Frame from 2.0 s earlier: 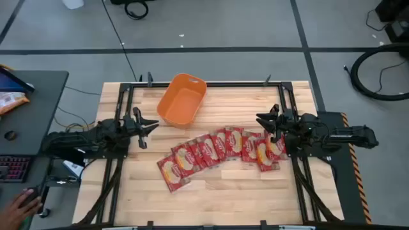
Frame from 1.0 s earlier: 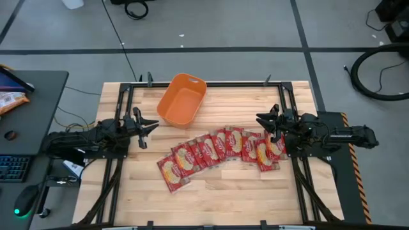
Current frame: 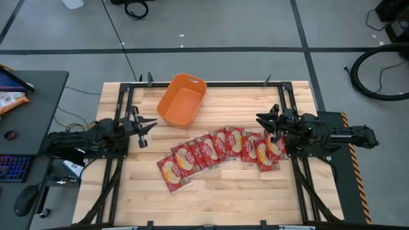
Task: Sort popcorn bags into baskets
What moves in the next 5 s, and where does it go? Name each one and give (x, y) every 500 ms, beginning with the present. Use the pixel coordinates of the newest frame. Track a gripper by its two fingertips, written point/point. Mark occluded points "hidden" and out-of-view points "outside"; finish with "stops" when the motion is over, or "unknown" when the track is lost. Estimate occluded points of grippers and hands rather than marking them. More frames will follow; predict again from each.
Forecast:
red popcorn bag: (185, 159) (185, 159) (185, 159) (185, 159) (185, 159) (185, 159) (185, 159) (185, 162) (200, 132) (192, 93) (180, 91)
robot's left gripper: (157, 120)/(158, 123) (159, 123)/(159, 126) (165, 134)/(165, 137) (168, 149)/(168, 153) (171, 149)/(170, 157) (180, 157)/(177, 163) (181, 158)/(177, 163) (180, 163)/(180, 163) (192, 137)/(192, 137) (192, 95)/(192, 95) (180, 90)/(180, 90)
robot's right gripper: (256, 119)/(256, 115) (257, 116)/(257, 112) (260, 116)/(260, 112) (251, 122)/(251, 118) (246, 131)/(246, 126) (238, 133)/(239, 128) (237, 132)/(237, 127) (238, 136)/(237, 131) stops

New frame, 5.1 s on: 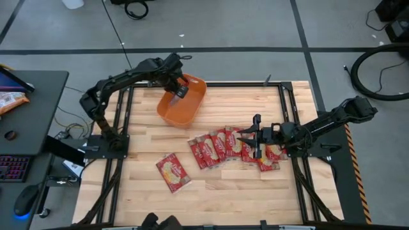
red popcorn bag: (178, 93) (183, 101) (189, 106) stops
red popcorn bag: (208, 150) (208, 150) (208, 150) (208, 150) (208, 150) (205, 140) (200, 122) (196, 105) (192, 99) (189, 101) (186, 103)
robot's left gripper: (179, 92)/(179, 92) (180, 96)/(183, 97) (203, 119)/(203, 125) (208, 144)/(204, 152) (205, 147)/(200, 154) (202, 148)/(202, 149) (202, 142)/(202, 142) (193, 110)/(193, 110) (177, 98)/(177, 98) (178, 98)/(181, 99) (195, 132)/(194, 137)

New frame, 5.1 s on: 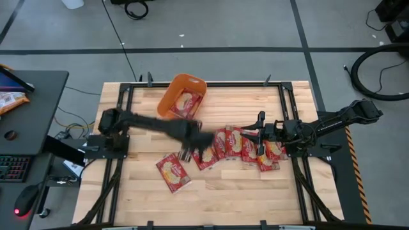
red popcorn bag: (173, 172) (173, 172) (173, 172) (175, 172) (189, 164) (205, 120) (196, 103) (184, 100) stops
red popcorn bag: (221, 144) (221, 144) (221, 144) (221, 144) (221, 144) (221, 144) (221, 144) (221, 144) (221, 144) (221, 142) (220, 129)
robot's left gripper: (194, 140)/(192, 146) (175, 168)/(169, 175) (165, 170)/(159, 176) (166, 170)/(162, 173) (174, 168)/(174, 169) (196, 127)/(196, 127) (182, 101)/(182, 101) (181, 99)/(185, 101) (211, 124)/(210, 130) (212, 136)/(208, 141) (217, 136)/(213, 139)

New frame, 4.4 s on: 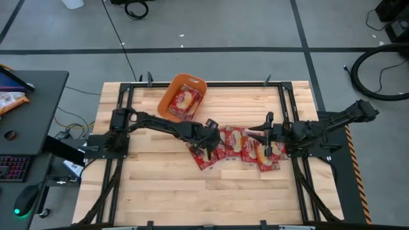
red popcorn bag: (221, 144) (220, 131) (219, 118) (217, 105) (194, 99) (184, 98) stops
red popcorn bag: (234, 142) (238, 140) (242, 138) (247, 135) stops
robot's left gripper: (212, 135)/(209, 140) (218, 136)/(213, 140) (214, 135)/(214, 136) (207, 107)/(207, 108) (179, 102)/(180, 103) (178, 98)/(182, 100) (207, 114)/(207, 120) (208, 147)/(205, 153) (198, 148)/(193, 155) (196, 149)/(191, 156) (191, 150)/(189, 153)

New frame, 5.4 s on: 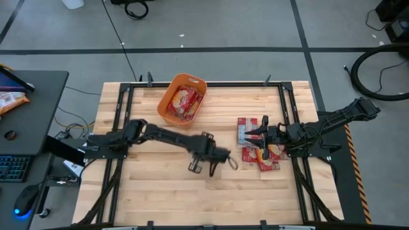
red popcorn bag: (203, 146) (190, 105) (185, 98) (183, 98) stops
robot's left gripper: (201, 152)/(201, 153) (201, 114)/(202, 115) (181, 104)/(181, 105) (181, 99)/(186, 103) (211, 114)/(211, 120) (215, 133)/(214, 140) (205, 135)/(204, 141) (197, 127)/(198, 134) (186, 128)/(187, 134) (181, 131)/(183, 137) (179, 132)/(180, 139)
robot's right gripper: (244, 139)/(244, 133) (244, 139)/(244, 134) (244, 139)/(244, 134) (244, 139)/(244, 134) (244, 139)/(244, 134) (241, 139)/(241, 134) (237, 144)/(237, 139) (237, 145)/(237, 139) (231, 147)/(232, 142) (228, 149)/(229, 144) (239, 150)/(240, 143)

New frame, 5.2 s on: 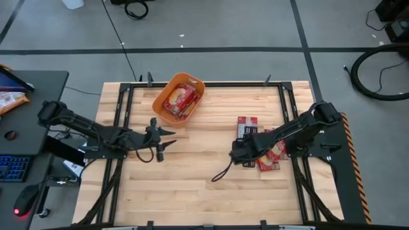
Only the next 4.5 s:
red popcorn bag: (247, 132) (247, 132) (248, 129) (223, 134) (200, 136) (192, 128) (189, 121) (188, 117) (185, 115) (182, 115)
robot's left gripper: (177, 133)/(178, 140) (173, 135)/(175, 141) (174, 135)/(175, 142) (174, 137)/(175, 144) (167, 138)/(168, 145) (170, 126)/(174, 135) (180, 120)/(184, 130) (185, 113)/(189, 121) (185, 118)/(186, 119) (181, 117)/(181, 118)
robot's right gripper: (245, 150)/(245, 141) (246, 147)/(247, 139) (249, 140)/(249, 140) (226, 134)/(226, 134) (201, 128)/(201, 128) (196, 118)/(196, 118) (195, 110)/(195, 110) (193, 107)/(193, 107) (197, 114)/(197, 110) (202, 128)/(198, 120)

